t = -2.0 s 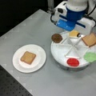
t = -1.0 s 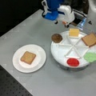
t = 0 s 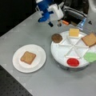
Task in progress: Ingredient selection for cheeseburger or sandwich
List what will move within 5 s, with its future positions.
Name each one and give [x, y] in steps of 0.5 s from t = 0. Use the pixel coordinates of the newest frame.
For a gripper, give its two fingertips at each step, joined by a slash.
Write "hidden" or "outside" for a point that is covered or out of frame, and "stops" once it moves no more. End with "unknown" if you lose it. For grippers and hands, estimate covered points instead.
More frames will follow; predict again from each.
gripper: [53, 27]/[60, 26] [51, 30]/[57, 28] [51, 34]/[56, 31] [51, 37]/[55, 32] [52, 38]/[56, 33] [53, 38]/[57, 33] [54, 38]/[58, 33] [54, 38]/[58, 33] [55, 38]/[57, 34] [56, 36]/[56, 36] [56, 36]/[56, 36]

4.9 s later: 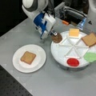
brown burger patty: [57, 38] [54, 35] [51, 30] [47, 25] [40, 26] [31, 33] [27, 41] [26, 47] [26, 50] [26, 52] [25, 53]
bread slice: [28, 58] [28, 58] [28, 58] [28, 58] [28, 58] [28, 58] [28, 58] [28, 58] [28, 58] [28, 59] [28, 60]
gripper: [56, 36]/[56, 36] [53, 33]/[53, 33] [49, 29]/[49, 28] [46, 23]/[46, 23] [39, 22]/[39, 21] [30, 31]/[30, 31] [24, 40]/[25, 40] [25, 45]/[25, 45] [25, 49]/[25, 49] [25, 51]/[25, 51] [25, 51]/[25, 51]

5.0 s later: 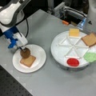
brown burger patty: [25, 53] [25, 51] [24, 51] [25, 53] [25, 56] [25, 57] [25, 57] [25, 57] [29, 60] [30, 61] [30, 61]
gripper: [25, 51]/[25, 51] [24, 50]/[24, 50] [24, 49]/[24, 49] [24, 51]/[24, 51] [24, 54]/[24, 54] [24, 55]/[25, 55] [24, 55]/[25, 55] [25, 55]/[25, 55] [24, 55]/[25, 55] [21, 53]/[25, 53] [21, 51]/[25, 51]

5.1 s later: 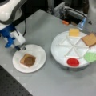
gripper: [20, 51]/[25, 50] [19, 44]/[24, 45] [26, 36]/[33, 38] [36, 32]/[44, 37] [44, 29]/[53, 35] [51, 27]/[62, 34] [59, 28]/[71, 34] [63, 28]/[74, 34] [66, 29]/[78, 34] [65, 31]/[78, 36] [66, 34]/[78, 39]

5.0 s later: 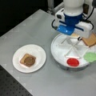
gripper: [66, 34]/[78, 39] [66, 37]/[78, 42] [65, 39]/[77, 44] [66, 41]/[78, 46] [66, 42]/[77, 47] [66, 42]/[77, 47] [67, 42]/[78, 48] [68, 42]/[79, 47] [68, 41]/[79, 47] [67, 42]/[78, 47] [67, 43]/[78, 49]

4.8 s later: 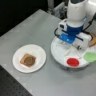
bread slice: [90, 40] [90, 40] [90, 40] [90, 40] [90, 39] [89, 38] hidden hidden hidden hidden hidden
green lettuce leaf: [91, 57] [91, 57] [91, 57] [91, 57] [91, 56] [92, 53] [94, 50] [94, 48] [93, 46] [93, 44] [92, 42]
red tomato slice: [73, 62] [73, 62] [73, 62] [73, 62] [74, 62] [78, 62] [82, 61] [85, 60] [86, 59] [89, 57] [90, 56]
gripper: [67, 42]/[78, 48] [67, 44]/[78, 49] [67, 44]/[78, 50] [66, 45]/[78, 50] [66, 45]/[78, 49] [65, 45]/[78, 48] [65, 46]/[78, 47] [65, 47]/[78, 47] [66, 48]/[78, 46] [67, 49]/[78, 46] [67, 50]/[78, 45]

